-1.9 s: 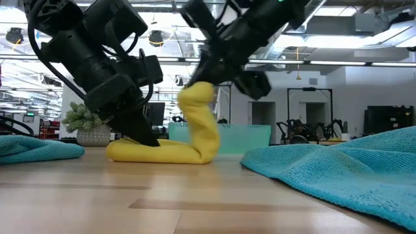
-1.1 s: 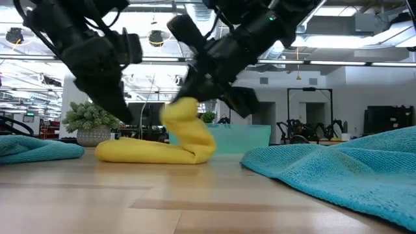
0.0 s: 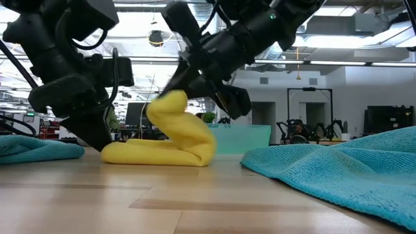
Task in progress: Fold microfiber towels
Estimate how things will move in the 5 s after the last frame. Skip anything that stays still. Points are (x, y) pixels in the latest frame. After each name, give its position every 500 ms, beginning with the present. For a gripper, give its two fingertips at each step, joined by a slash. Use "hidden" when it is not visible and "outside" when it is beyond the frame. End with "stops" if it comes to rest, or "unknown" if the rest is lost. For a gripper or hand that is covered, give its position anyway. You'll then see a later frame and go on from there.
yellow microfiber towel: (166, 139) (163, 140) (160, 141) (158, 141) (159, 143) (161, 145) (160, 146) stops
robot's left gripper: (115, 156)/(115, 156) (120, 152)/(120, 152) (97, 139)/(97, 139) (134, 71)/(134, 71) (125, 142)/(125, 142) (112, 124)/(112, 124) (151, 72)/(151, 72) (145, 153)/(145, 153) (144, 113)/(144, 113) (116, 96)/(116, 96) (107, 96)/(107, 96)
robot's right gripper: (158, 98)/(161, 102) (148, 84)/(162, 103) (150, 74)/(168, 99) (179, 111)/(197, 123) (187, 152)/(203, 159) (187, 110)/(199, 119) (182, 133)/(193, 136) (182, 149)/(193, 151) (182, 83)/(193, 90) (146, 127)/(161, 132) (155, 175)/(168, 173)

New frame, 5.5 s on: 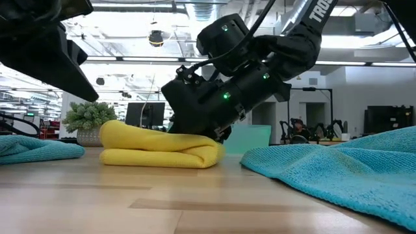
yellow microfiber towel: (160, 148) (180, 120) (200, 90) (228, 115) (235, 134) (239, 136) (242, 138) (244, 140) (244, 141) stops
robot's left gripper: (95, 97)/(95, 97) (83, 100)/(83, 100) (80, 104)/(80, 104) (81, 104)/(81, 104) (82, 103)/(82, 103) (81, 103)/(81, 103) (79, 104)/(79, 104) (80, 103)/(80, 103) (82, 101)/(82, 101) (94, 92)/(94, 92) (185, 51)/(185, 51)
robot's right gripper: (161, 166)/(162, 167) (171, 99)/(172, 100) (201, 76)/(202, 77) (225, 107)/(226, 107) (232, 124)/(235, 125) (231, 128)/(244, 128) (235, 121)/(244, 118) (248, 127)/(249, 126) (240, 133)/(241, 132) (232, 120)/(234, 119) (276, 62)/(278, 62)

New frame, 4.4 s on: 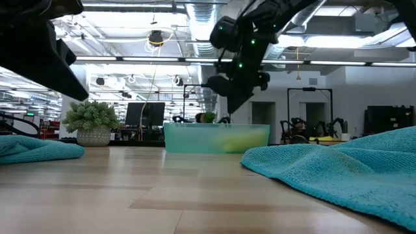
yellow microfiber towel: (241, 141) (241, 141) (241, 141) (241, 141) (241, 141) (242, 140) (241, 138) (228, 143) stops
translucent green plastic bin: (216, 138) (216, 138) (216, 138) (216, 138) (216, 138) (217, 138) (214, 137) (198, 138) stops
robot's left gripper: (87, 96)/(87, 96) (168, 56)/(168, 56) (207, 101)/(207, 101) (225, 127)/(225, 127) (239, 119)/(239, 119) (242, 123)/(242, 123) (250, 144)/(250, 144) (236, 114)/(236, 114) (164, 21)/(164, 21) outside outside
robot's right gripper: (229, 113)/(231, 112) (258, 80)/(260, 80) (295, 36)/(297, 37) (302, 34)/(303, 35) (305, 33)/(306, 33) (309, 26)/(310, 26) (310, 21)/(312, 22) (310, 21)/(312, 22) (311, 40)/(312, 42) (231, 43)/(230, 53) (147, 55)/(153, 65)

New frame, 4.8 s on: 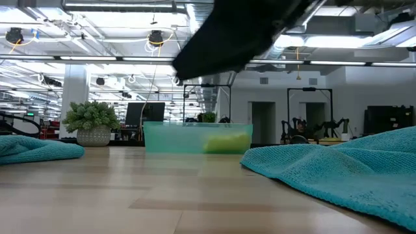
teal microfiber towel: (32, 150) (33, 149) (34, 149) (34, 149) (35, 149) (51, 151) (87, 155) (123, 156) (133, 163) stops
robot's right gripper: (176, 64)/(179, 75) (134, 47)/(141, 57) (115, 58)/(124, 62) (77, 120)/(90, 121) (73, 151)/(85, 150) (116, 164)/(117, 164) (218, 159)/(218, 158) (281, 108)/(279, 106) (341, 124)/(324, 113) (300, 140)/(287, 129) (326, 139)/(325, 138)

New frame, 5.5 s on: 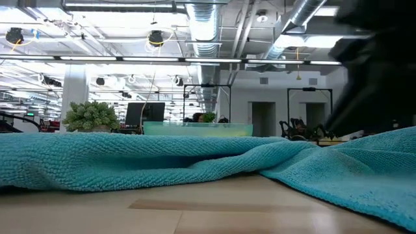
teal microfiber towel: (132, 161) (132, 161) (132, 162) (149, 159) (181, 169) (195, 177) (195, 179) (196, 178) (198, 164) (206, 118) (247, 137)
robot's right gripper: (336, 133)/(328, 127) (326, 166)/(309, 150) (321, 142)/(305, 140) (312, 138)/(301, 138) outside outside outside/(366, 124) outside/(404, 166) outside outside outside

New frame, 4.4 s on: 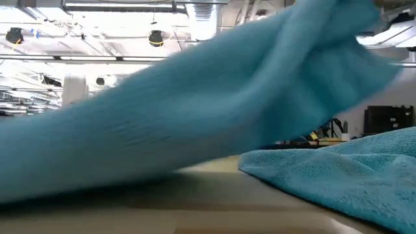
teal microfiber towel: (198, 114) (239, 133) (279, 152) (290, 158) (282, 156) (273, 155) (173, 96) (135, 84) (146, 108) (151, 135) (151, 151)
stained blue microfiber towel: (348, 175) (348, 176) (348, 177) (345, 178) (340, 181) (335, 183) (297, 189) (287, 191) stops
robot's left gripper: outside outside (153, 3)/outside (141, 99)/(143, 94) (188, 172)/(189, 182) outside outside (20, 5)/(20, 5) outside outside outside
robot's right gripper: outside outside outside outside outside outside (284, 8)/(283, 11) (237, 10)/(238, 10) (296, 77)/(294, 77) (395, 82)/(364, 96) (261, 96)/(268, 101)

